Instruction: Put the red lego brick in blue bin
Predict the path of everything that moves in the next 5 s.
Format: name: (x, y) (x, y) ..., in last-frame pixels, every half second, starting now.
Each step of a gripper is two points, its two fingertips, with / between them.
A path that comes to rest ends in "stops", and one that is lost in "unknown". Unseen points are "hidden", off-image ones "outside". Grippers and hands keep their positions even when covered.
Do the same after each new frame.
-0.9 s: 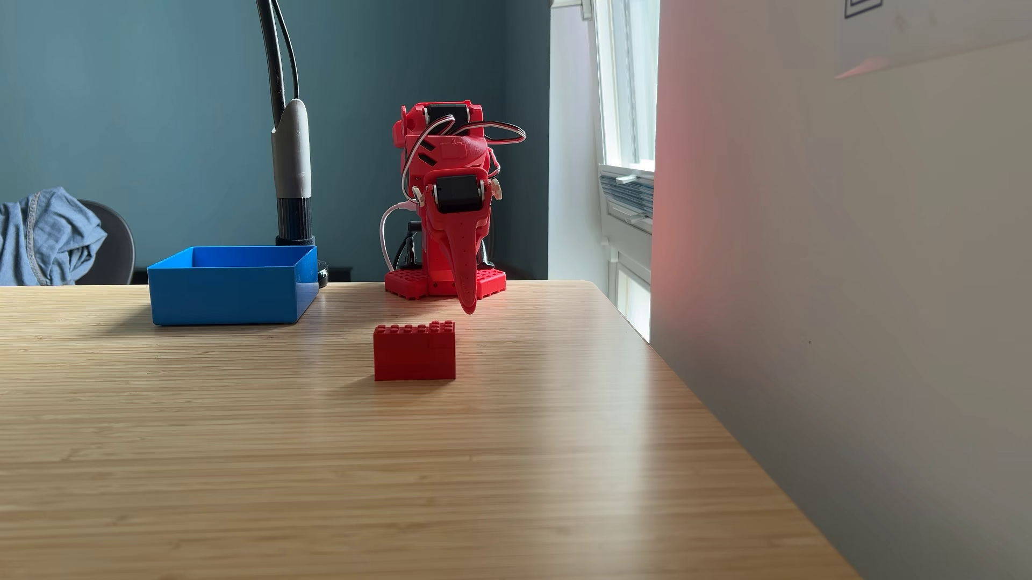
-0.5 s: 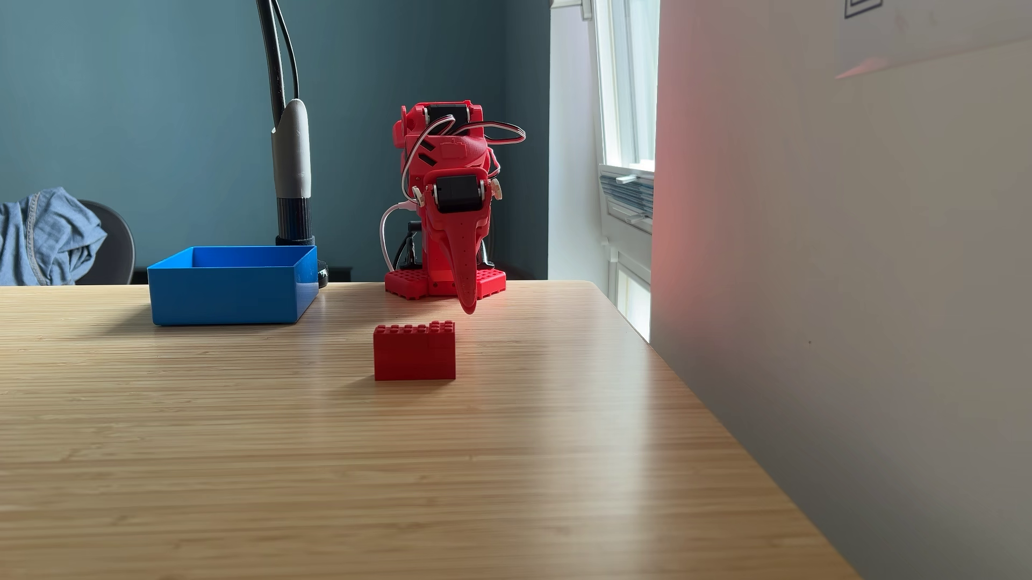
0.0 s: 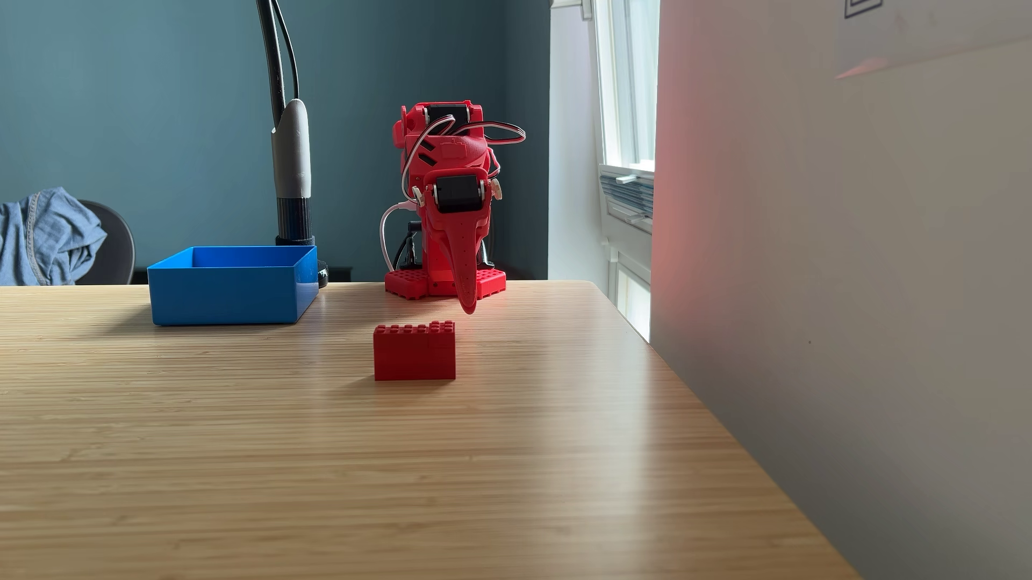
red lego brick: (414, 351) (414, 351) (414, 351) (414, 351) (414, 351) (414, 351) (414, 351) (414, 351) (414, 351) (413, 343) (409, 328)
gripper: (468, 327)/(468, 327) (468, 327)/(468, 327) (468, 327)/(468, 327) (468, 327)/(468, 327) (468, 327)/(468, 327) (474, 294)/(474, 294) (461, 226)/(448, 209) (412, 285)/(381, 275) (416, 326)/(381, 339) (417, 358)/(391, 371) (416, 371)/(406, 375)

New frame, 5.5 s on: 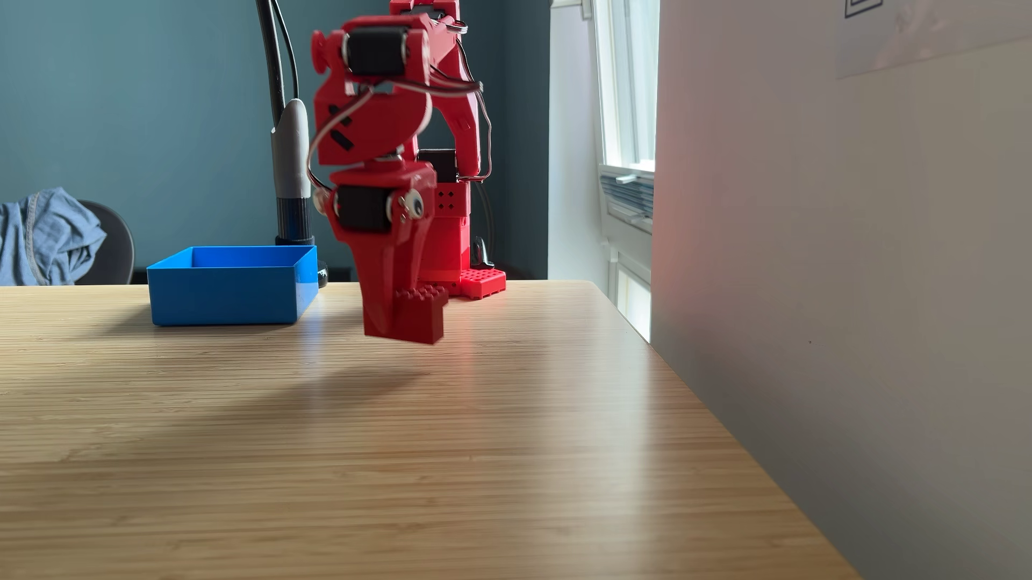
red lego brick: (406, 314) (297, 254) (232, 224) (233, 245) (248, 271) hidden (242, 263) hidden hidden hidden hidden
gripper: (404, 332)/(395, 337) (295, 261)/(283, 264) (219, 233)/(206, 234) (246, 257)/(234, 259) (251, 288)/(240, 291) (252, 290)/(234, 295) (248, 265)/(237, 269) (245, 265)/(211, 274) (224, 214)/(212, 214) (366, 228)/(366, 228) (417, 249)/(417, 249)

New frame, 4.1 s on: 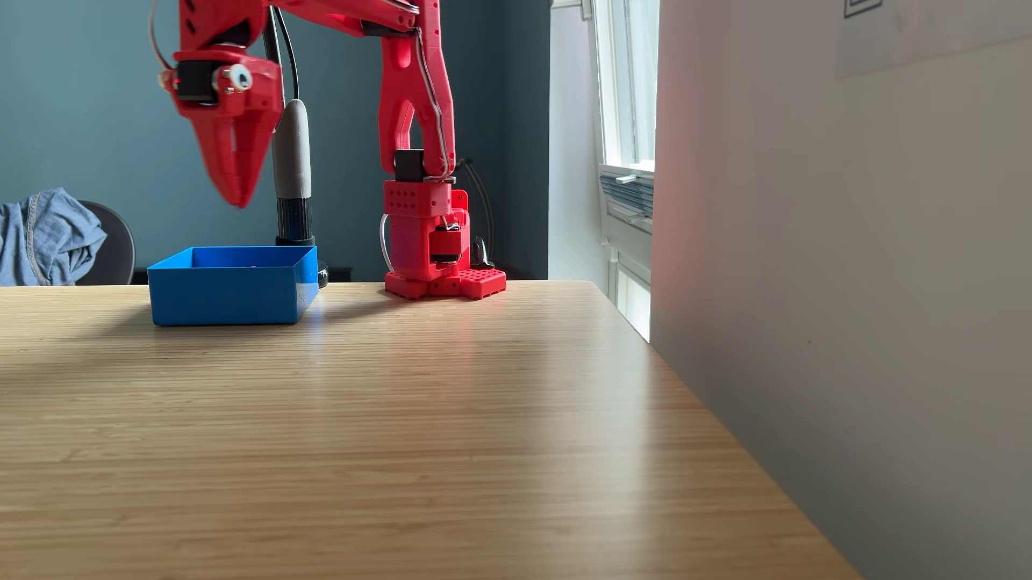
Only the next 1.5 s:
gripper: (243, 215)/(240, 215) (387, 232)/(387, 232) (421, 246)/(421, 246) (422, 256)/(422, 256)

